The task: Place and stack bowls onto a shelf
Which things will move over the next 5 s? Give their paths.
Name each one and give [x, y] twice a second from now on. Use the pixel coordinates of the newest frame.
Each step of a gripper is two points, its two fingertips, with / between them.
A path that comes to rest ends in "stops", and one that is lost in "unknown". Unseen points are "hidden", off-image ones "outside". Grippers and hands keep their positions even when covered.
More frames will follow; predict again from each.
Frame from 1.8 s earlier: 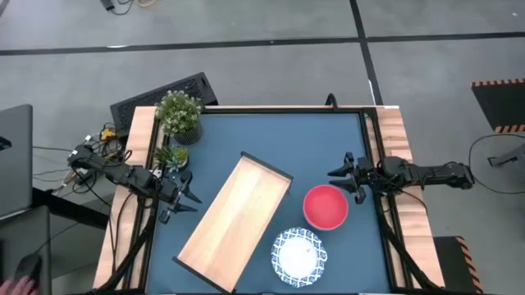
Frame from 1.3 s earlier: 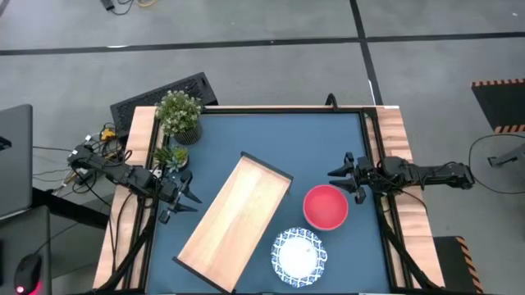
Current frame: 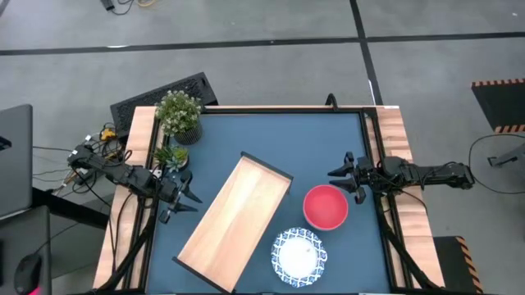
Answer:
robot's left gripper: [201, 204]/[197, 210] [201, 176]/[198, 177] [200, 167]/[199, 168] [192, 158]/[188, 158] [179, 144]/[175, 145] [187, 148]/[183, 149] stops
robot's right gripper: [329, 182]/[327, 174] [329, 179]/[327, 174] [329, 176]/[327, 175] [347, 158]/[342, 156] [354, 161]/[351, 157] [349, 221]/[352, 218] [350, 252]/[357, 252] [325, 255]/[332, 254] [322, 250]/[329, 249] [321, 252]/[328, 251] [316, 258]/[323, 257]

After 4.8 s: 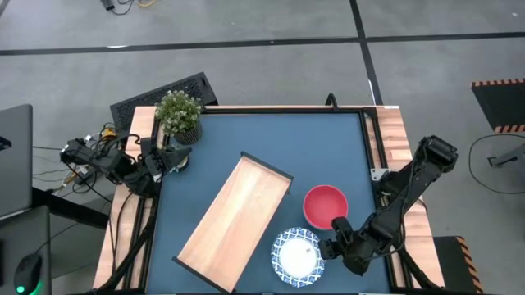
blue patterned white bowl: [299, 257] [296, 257] [295, 257] [297, 258] [299, 257] [296, 252] [286, 245] [268, 239] [237, 240] [219, 245] [218, 243]
robot's right gripper: [320, 253]/[327, 252] [315, 262]/[322, 260] [319, 259]/[322, 259] [322, 261]/[323, 261] [325, 257]/[326, 256] [323, 248]/[323, 248] [326, 244]/[326, 244] [293, 231]/[294, 231] [260, 232]/[260, 232] [244, 243]/[245, 243] [240, 230]/[241, 230]

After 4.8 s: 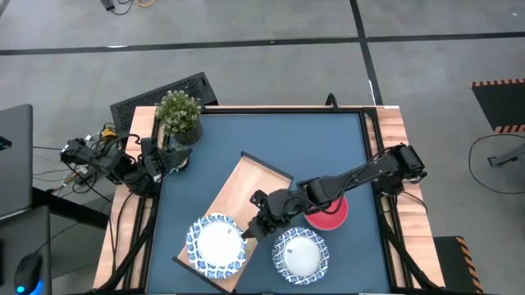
robot's right gripper: [242, 236]/[242, 236] [241, 232]/[242, 232] [243, 239]/[246, 237] [244, 237]/[249, 235] [255, 231]/[261, 227] [261, 230]/[267, 227] [254, 231]/[260, 228] [253, 231]/[259, 229] [251, 234]/[256, 231] [248, 236]/[253, 233] [269, 231]/[276, 227]

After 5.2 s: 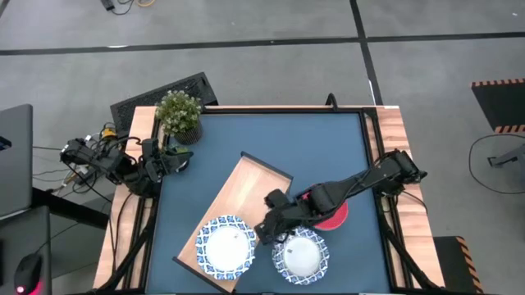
blue patterned white bowl: [301, 256] [301, 256] [301, 256] [301, 256] [301, 256] [301, 256] [301, 256] [300, 256] [300, 257] [300, 257] [273, 246]
robot's right gripper: [264, 229]/[270, 225] [253, 233]/[259, 228] [269, 233]/[275, 228] [319, 264]/[327, 260] [336, 252]/[348, 250] [340, 263]/[351, 261] [318, 261]/[329, 260] [321, 257]/[324, 257] [323, 256]/[323, 256] [326, 253]/[326, 253] [303, 234]/[304, 234]

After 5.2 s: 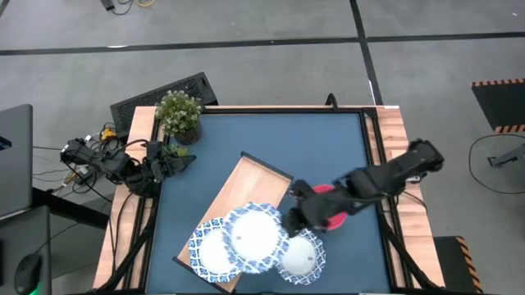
blue patterned white bowl: [255, 238] [225, 245] [218, 245] [220, 245] [222, 246] [222, 245] [224, 245] [226, 243] [233, 238] stops
robot's right gripper: [281, 227]/[281, 227] [249, 230]/[249, 230] [243, 231]/[244, 231] [242, 232]/[243, 231] [241, 235]/[244, 232] [240, 232]/[242, 230] [241, 237]/[245, 233] [246, 231]/[253, 226] [255, 212]/[260, 209] [250, 209]/[252, 208] [248, 217]/[249, 216]

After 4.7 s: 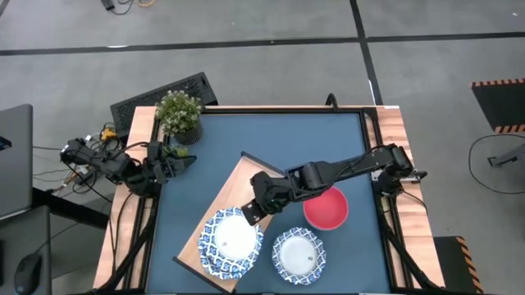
robot's right gripper: [248, 213]/[250, 212] [247, 215]/[249, 214] [248, 210]/[249, 208] [248, 217]/[248, 217] [248, 221]/[248, 220] [280, 245]/[281, 244] [322, 255]/[333, 252] [316, 252]/[326, 249] [314, 253]/[322, 251] [316, 252]/[323, 250] [314, 245]/[321, 243]

